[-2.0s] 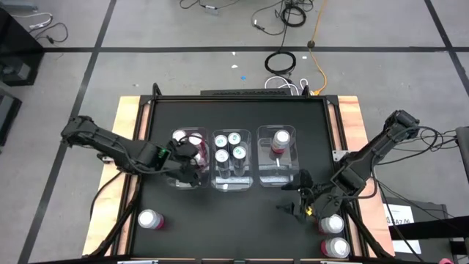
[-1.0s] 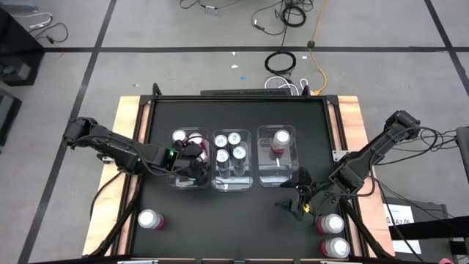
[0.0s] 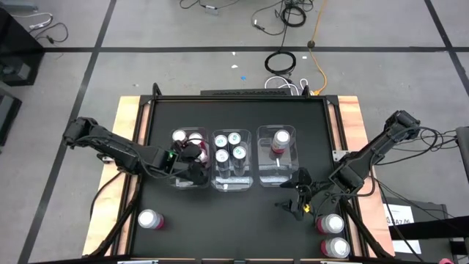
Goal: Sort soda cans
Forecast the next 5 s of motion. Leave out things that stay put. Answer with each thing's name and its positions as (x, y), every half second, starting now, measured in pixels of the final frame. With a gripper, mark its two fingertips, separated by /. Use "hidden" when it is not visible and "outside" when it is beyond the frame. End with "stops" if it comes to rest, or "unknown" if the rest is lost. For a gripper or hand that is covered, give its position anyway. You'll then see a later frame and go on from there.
left gripper: (199, 171)/(207, 156) (199, 171)/(207, 156) (198, 174)/(207, 161) (198, 175)/(207, 161) (198, 176)/(207, 159) (197, 177)/(207, 157) (192, 179)/(204, 156) (190, 182)/(201, 160) (196, 180)/(207, 161) stops

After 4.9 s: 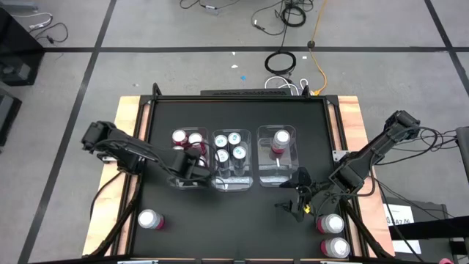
left gripper: (196, 177)/(208, 161) (194, 175)/(207, 159) (193, 174)/(207, 158) (198, 180)/(210, 164) (198, 191)/(211, 178) (191, 208)/(210, 198) (189, 221)/(214, 212) (193, 231)/(219, 223) (197, 241)/(224, 233) (199, 242)/(226, 235) (201, 241)/(228, 235)
right gripper: (280, 186)/(275, 205) (280, 186)/(275, 205) (280, 186)/(275, 205) (280, 186)/(275, 205) (280, 186)/(275, 205) (284, 184)/(277, 202) (295, 183)/(285, 200) (307, 187)/(299, 207) (320, 191)/(313, 214) (322, 196)/(317, 220) (321, 202)/(318, 227)

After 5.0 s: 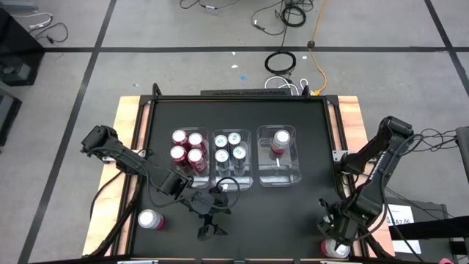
pink and white can: (331, 224) (331, 224) (330, 224) (326, 220) (316, 206) (299, 186) (280, 163) (270, 149) (266, 146) stops
left gripper: (201, 241)/(228, 235) (201, 240)/(228, 234) (203, 236)/(229, 231) (200, 230)/(227, 225) (195, 208)/(222, 202) (185, 192)/(212, 187) (173, 182)/(201, 180) (168, 181)/(196, 178) stops
right gripper: (321, 202)/(318, 227) (323, 207)/(318, 232) (323, 211)/(319, 232) (321, 210)/(317, 228) (312, 196)/(307, 215) (296, 176)/(292, 195) (277, 154)/(276, 173) (267, 143)/(268, 160) (265, 139)/(265, 156) stops

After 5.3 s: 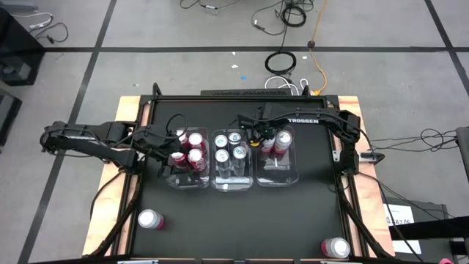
pink and white can: (336, 248) (336, 248) (336, 248) (336, 248) (336, 248) hidden (336, 248) (337, 247) (333, 237) (322, 217) (294, 181)
right gripper: (265, 135)/(266, 156) (265, 131)/(267, 153) (281, 133)/(283, 156) (308, 173)/(300, 199) (322, 205)/(315, 232) (321, 222)/(318, 250) (323, 232)/(319, 255) (327, 236)/(321, 255) (324, 225)/(318, 243) (314, 206)/(309, 224) (289, 171)/(286, 189)

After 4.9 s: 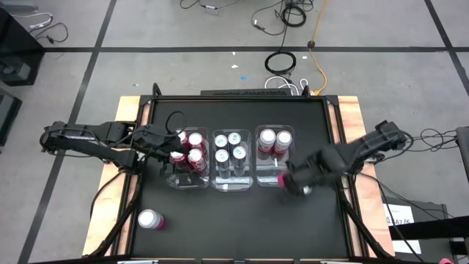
pink and white can: (295, 183) (290, 169) (286, 158) (284, 158) stops
left gripper: (172, 180)/(199, 177) (172, 180)/(199, 177) (172, 180)/(199, 177) (172, 180)/(199, 177) (172, 180)/(199, 177) (173, 180)/(200, 177) (177, 184)/(202, 180) (174, 186)/(194, 177) (168, 195)/(186, 183) (155, 214)/(176, 202) (146, 228)/(166, 212)
right gripper: (289, 173)/(287, 191) (285, 161)/(284, 179) (282, 151)/(283, 169) (280, 151)/(281, 169) (279, 148)/(280, 169) (282, 144)/(284, 167) (291, 152)/(295, 175) (292, 177)/(290, 199) (293, 194)/(286, 214) (294, 199)/(281, 216) (295, 200)/(279, 217)

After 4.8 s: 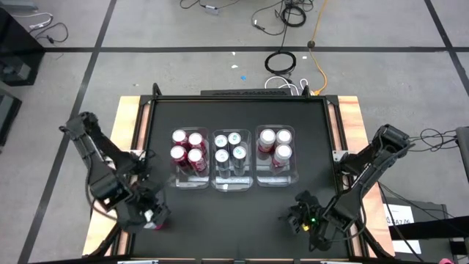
pink and white can: (151, 219) (151, 219) (151, 219) (156, 219) (166, 218) (176, 216) (201, 213) (225, 210) (239, 209) (242, 210) (244, 211)
left gripper: (147, 226)/(169, 211) (143, 231)/(162, 213) (146, 230)/(162, 214) (152, 229)/(164, 213) (163, 228)/(174, 211) (174, 227)/(184, 210) (199, 224)/(208, 206) (224, 220)/(233, 203) (238, 220)/(246, 202) (242, 220)/(250, 203) (243, 221)/(251, 203)
right gripper: (295, 201)/(279, 218) (295, 199)/(278, 216) (295, 199)/(278, 216) (295, 200)/(278, 217) (295, 201)/(279, 218) (295, 202)/(279, 219) (297, 204)/(283, 222) (298, 207)/(288, 226) stops

